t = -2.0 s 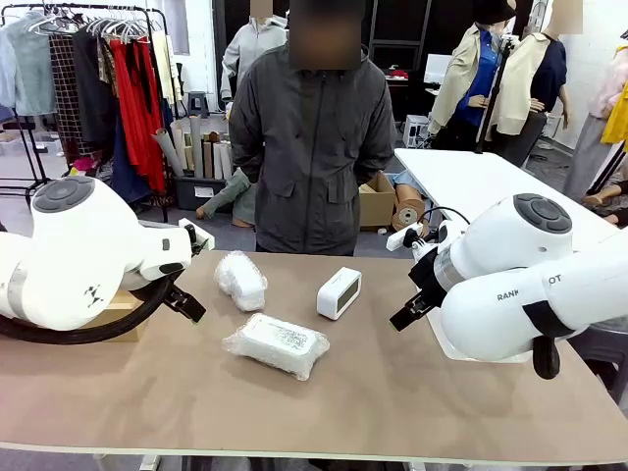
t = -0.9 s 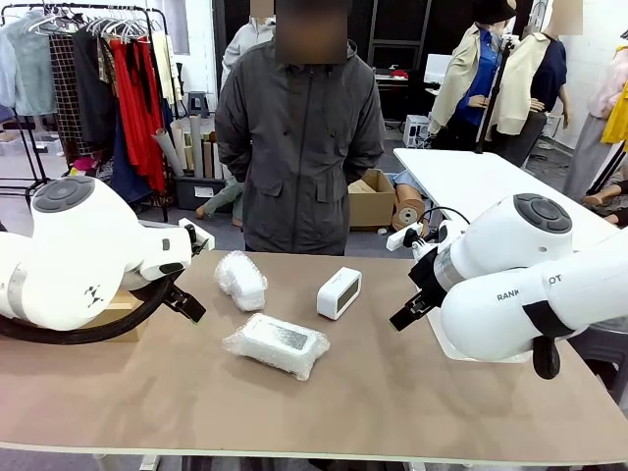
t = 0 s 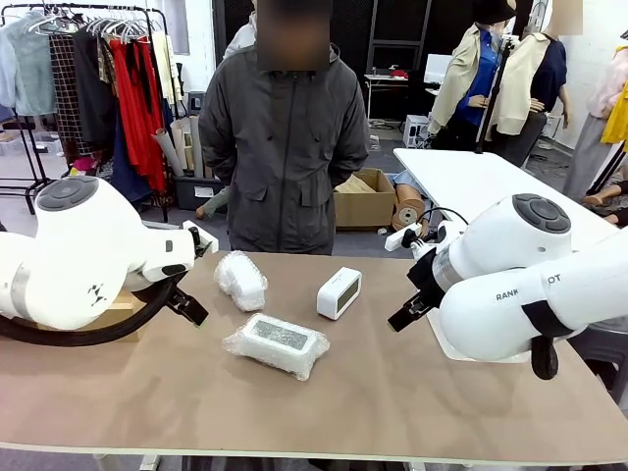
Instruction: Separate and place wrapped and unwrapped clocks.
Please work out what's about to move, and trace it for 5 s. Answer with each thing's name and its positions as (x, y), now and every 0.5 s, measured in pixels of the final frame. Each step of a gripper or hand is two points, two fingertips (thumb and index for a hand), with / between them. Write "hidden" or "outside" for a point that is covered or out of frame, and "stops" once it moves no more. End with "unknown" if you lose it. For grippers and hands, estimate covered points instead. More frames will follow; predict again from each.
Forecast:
robot's left gripper: (201, 324)/(170, 302) (215, 306)/(193, 286) (191, 286)/(189, 262) (192, 265)/(197, 235) (191, 273)/(196, 243) (172, 267)/(188, 244) (173, 237)/(187, 215) (172, 230)/(185, 207) (166, 219)/(180, 198) (160, 208)/(173, 188) (160, 209)/(173, 190)
robot's right gripper: (421, 306)/(391, 328) (403, 316)/(377, 340) (407, 279)/(392, 306) (419, 262)/(417, 289) (415, 265)/(413, 294) (423, 249)/(429, 279) (427, 223)/(438, 254) (427, 206)/(438, 232) (433, 201)/(446, 224) (436, 191)/(451, 212) (437, 191)/(452, 211)

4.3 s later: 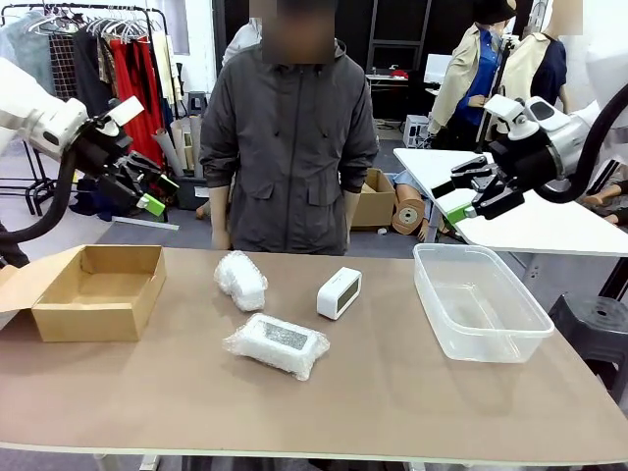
hand on the left: (230, 252)/(223, 260) (235, 248)/(228, 254) (241, 243)/(234, 248) (246, 226)/(238, 230) (255, 216)/(246, 228) (258, 224)/(248, 239) (253, 221)/(244, 236) (249, 218)/(240, 233) stops
robot's left gripper: (161, 211)/(175, 191) (160, 208)/(173, 188) (160, 209)/(173, 190) (160, 209)/(173, 190) (160, 209)/(173, 190) (160, 209)/(173, 190) (160, 209)/(173, 190) (160, 209)/(173, 190) (161, 215)/(170, 196) (188, 231)/(180, 211) (206, 240)/(194, 220)

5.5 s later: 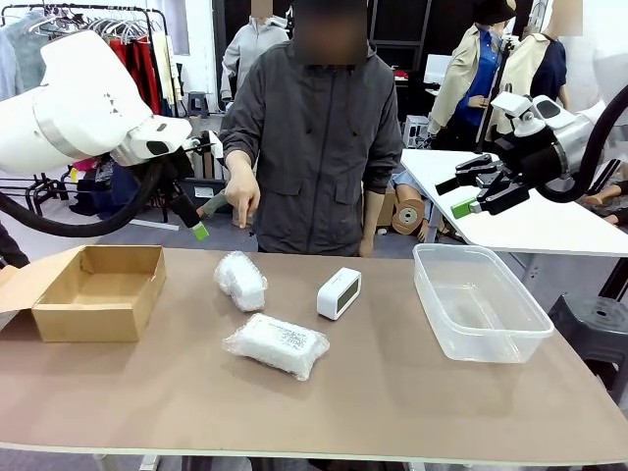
hand on the left: (251, 214)/(242, 228) (252, 213)/(244, 227) (253, 212)/(246, 227) (258, 212)/(251, 227) (262, 212)/(255, 227) (264, 212)/(256, 227) (265, 213)/(257, 228) (264, 214)/(256, 228) (264, 215)/(255, 229) (263, 217)/(253, 231) outside
robot's left gripper: (202, 236)/(189, 217) (228, 240)/(194, 228) (268, 223)/(228, 229) (256, 230)/(217, 235) (257, 229)/(219, 234) (256, 239)/(217, 247) (261, 253)/(226, 263) (264, 257)/(230, 268) (258, 262)/(225, 273) (258, 270)/(226, 281) (256, 274)/(224, 285)

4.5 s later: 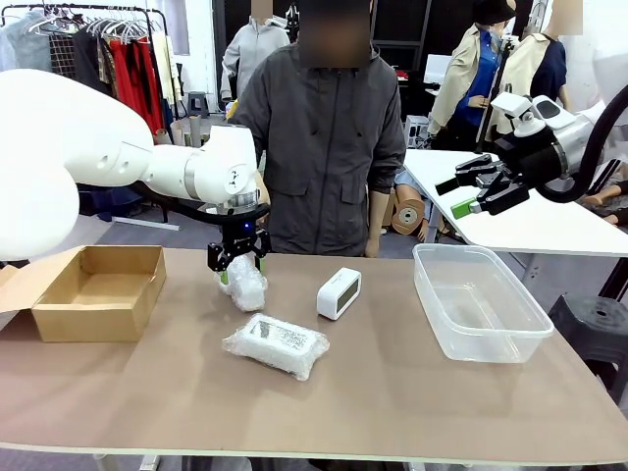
bubble-wrapped white clock: (241, 281) (240, 281) (239, 282) (236, 276) (230, 256) (226, 226) (235, 193) (239, 173) (239, 173) (239, 173) (230, 169)
hand on the left: (263, 217)/(253, 231) outside outside outside outside outside (236, 254)/(230, 263) stops
hand on the right: (365, 257)/(369, 266) (364, 258)/(367, 266) (362, 258)/(366, 267) (357, 258)/(361, 267) (351, 258)/(355, 267) (344, 259)/(348, 268) stops
robot's left gripper: (258, 270)/(226, 281) (256, 274)/(224, 285) (248, 278)/(229, 283) (245, 273)/(226, 279) (238, 256)/(217, 261) (239, 222)/(216, 225) (250, 189)/(224, 188) (254, 170)/(228, 167) stops

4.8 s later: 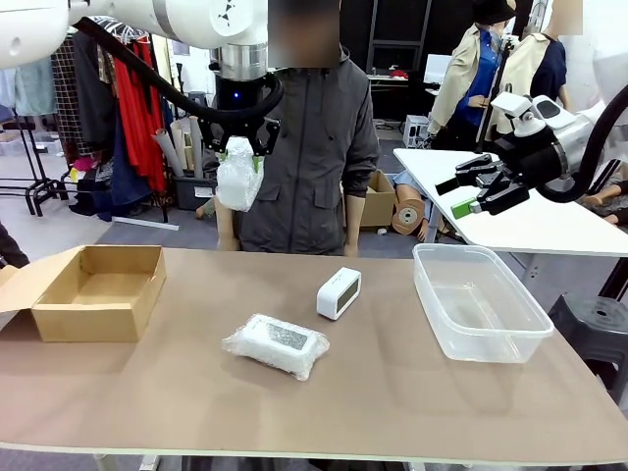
bubble-wrapped white clock: (239, 174) (216, 163) (193, 152) (167, 164) (139, 189) (111, 215) (100, 237) (99, 245) (97, 247) (88, 258) (84, 268)
robot's left gripper: (255, 172)/(229, 169) (253, 173)/(227, 170) (220, 160)/(194, 152) (166, 152)/(140, 143) (130, 183)/(103, 175) (121, 213)/(95, 207) (111, 243)/(83, 238) (112, 244)/(86, 240) (111, 247)/(84, 243) (101, 257)/(74, 255) (94, 270)/(68, 268)

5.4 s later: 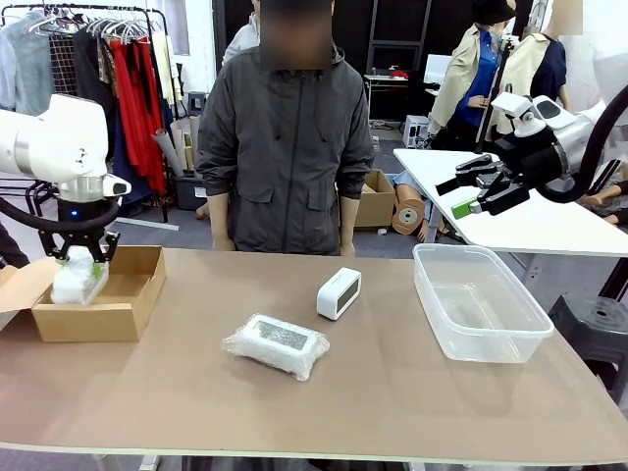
hand on the left: (234, 253)/(227, 262) (234, 253)/(227, 262) (234, 253)/(227, 262) (235, 254)/(228, 262) (235, 254)/(229, 263) (235, 254)/(229, 263) (236, 254)/(229, 263) (237, 254)/(230, 263) (241, 253)/(234, 262) (245, 252)/(237, 261) (249, 251)/(241, 260)
hand on the right: (341, 259)/(344, 268) (341, 259)/(344, 268) (341, 259)/(345, 268) (342, 259)/(346, 268) (342, 259)/(346, 268) (342, 259)/(346, 268) (343, 259)/(347, 268) (344, 259)/(348, 268) (346, 259)/(350, 268) (349, 259)/(353, 268) (353, 259)/(357, 268)
robot's left gripper: (92, 276)/(66, 274) (93, 282)/(68, 278) (94, 289)/(69, 285) (98, 287)/(65, 282) (105, 279)/(61, 271) (105, 265)/(60, 258) (105, 267)/(61, 260) (105, 267)/(61, 260) (112, 258)/(71, 250) (120, 238)/(91, 230) (126, 232)/(107, 223)

